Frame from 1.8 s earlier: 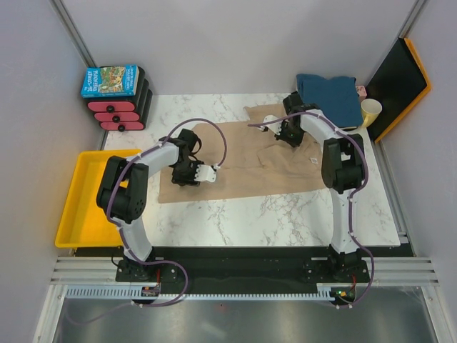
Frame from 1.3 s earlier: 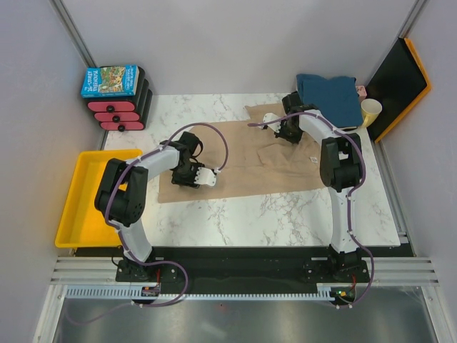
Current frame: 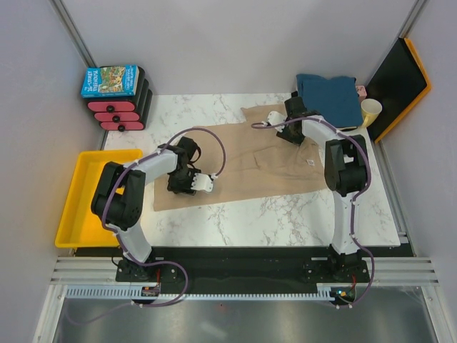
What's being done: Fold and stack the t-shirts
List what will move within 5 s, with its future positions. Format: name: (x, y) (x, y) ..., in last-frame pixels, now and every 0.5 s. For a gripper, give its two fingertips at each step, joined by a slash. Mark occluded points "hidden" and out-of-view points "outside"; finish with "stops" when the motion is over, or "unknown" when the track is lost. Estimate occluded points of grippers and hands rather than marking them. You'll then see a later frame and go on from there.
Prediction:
tan t-shirt: (245, 161) (245, 163) (245, 163) (245, 164) (244, 167) (240, 177) (238, 182) stops
robot's left gripper: (180, 182)/(176, 193) (189, 159)/(187, 172) (177, 194)/(174, 205) (176, 199)/(173, 209) (174, 201)/(170, 211) (169, 216)/(165, 226) (173, 203)/(168, 218) (169, 173)/(169, 189) (157, 143)/(162, 158) (166, 152)/(170, 165) (169, 154)/(173, 165)
robot's right gripper: (297, 143)/(299, 137) (302, 133)/(302, 133) (314, 183)/(314, 182) (313, 188)/(313, 188) (315, 196)/(315, 196) (319, 210)/(319, 210) (328, 215)/(328, 213) (296, 162)/(299, 152) (280, 151)/(284, 143) (280, 152)/(284, 144) (279, 155)/(283, 148)

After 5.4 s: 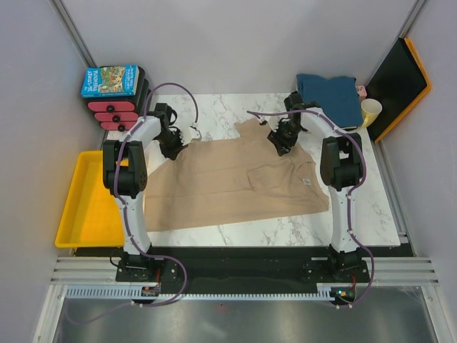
robot's left gripper: (175, 159)/(175, 159) (180, 150)/(180, 150) (181, 174)/(181, 176) (183, 175)/(180, 186) (183, 149)/(180, 163) (170, 152)/(170, 163) (177, 156)/(177, 167) (186, 158)/(185, 169) (188, 167)/(187, 168) (185, 166)/(185, 166) (179, 149)/(179, 149)

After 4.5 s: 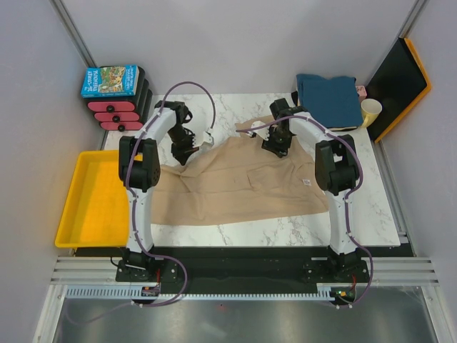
robot's left gripper: (184, 165)/(184, 165) (179, 149)/(179, 149) (170, 139)/(170, 139) (163, 137)/(163, 138) (170, 130)/(174, 141) (174, 128)/(175, 139) (175, 133)/(173, 146) (173, 143)/(173, 143) stops
robot's right gripper: (279, 157)/(281, 148) (279, 158)/(281, 148) (279, 158)/(281, 148) (279, 158)/(281, 147) (279, 158)/(281, 147) (279, 158)/(281, 147) (279, 157)/(281, 147) (278, 156)/(279, 145) (278, 136)/(285, 123) (273, 125)/(284, 117) (267, 116)/(280, 109)

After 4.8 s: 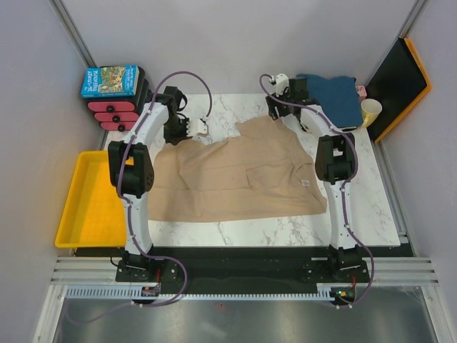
robot's right gripper: (270, 114)/(282, 107) (261, 119)/(272, 115) (269, 114)/(281, 111) (267, 117)/(277, 114) (269, 117)/(278, 116) (268, 121)/(277, 121) (269, 120)/(279, 120) (265, 119)/(272, 120) (267, 112)/(267, 112) (272, 112)/(272, 112) (289, 107)/(289, 107)

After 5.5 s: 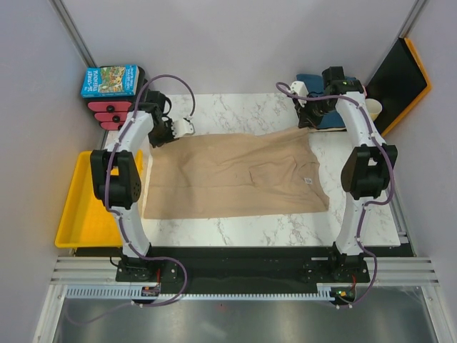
tan t-shirt: (236, 175) (236, 179) (236, 184) (237, 189) stops
robot's left gripper: (160, 146)/(160, 146) (157, 151)/(157, 151) (155, 155)/(155, 155) (153, 175)/(153, 175) (151, 180)/(151, 180) (149, 185)/(149, 185) (149, 185)/(148, 187) (153, 173)/(153, 175) (148, 180)/(149, 182) (148, 188)/(148, 195) (160, 194)/(156, 206)
robot's right gripper: (299, 126)/(299, 126) (304, 136)/(304, 136) (307, 155)/(307, 155) (308, 161)/(308, 161) (309, 176)/(309, 176) (310, 179)/(310, 179) stops

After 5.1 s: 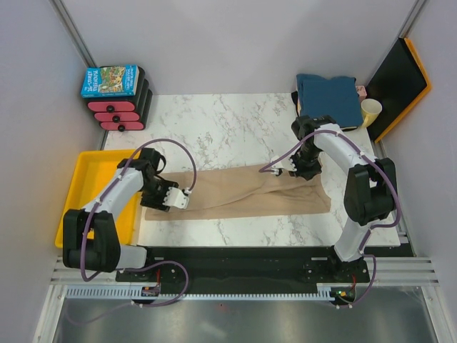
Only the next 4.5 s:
tan t-shirt: (238, 192) (238, 192) (238, 192) (238, 192) (238, 192) (238, 191) (237, 188) (235, 177) (235, 173) (236, 171)
robot's left gripper: (161, 194)/(156, 207) (163, 205)/(156, 219) (164, 204)/(158, 216) (161, 208)/(159, 213) (159, 209)/(159, 209) (161, 184)/(161, 184) (154, 163)/(154, 163) (155, 135)/(155, 135) (154, 133)/(154, 133) (153, 141)/(153, 141)
robot's right gripper: (307, 180)/(307, 180) (307, 180)/(307, 180) (306, 180)/(306, 180) (306, 180)/(306, 180) (306, 179)/(306, 179) (303, 174)/(303, 174) (303, 154)/(303, 154) (301, 130)/(301, 130) (299, 118)/(299, 118) (296, 114)/(296, 114)

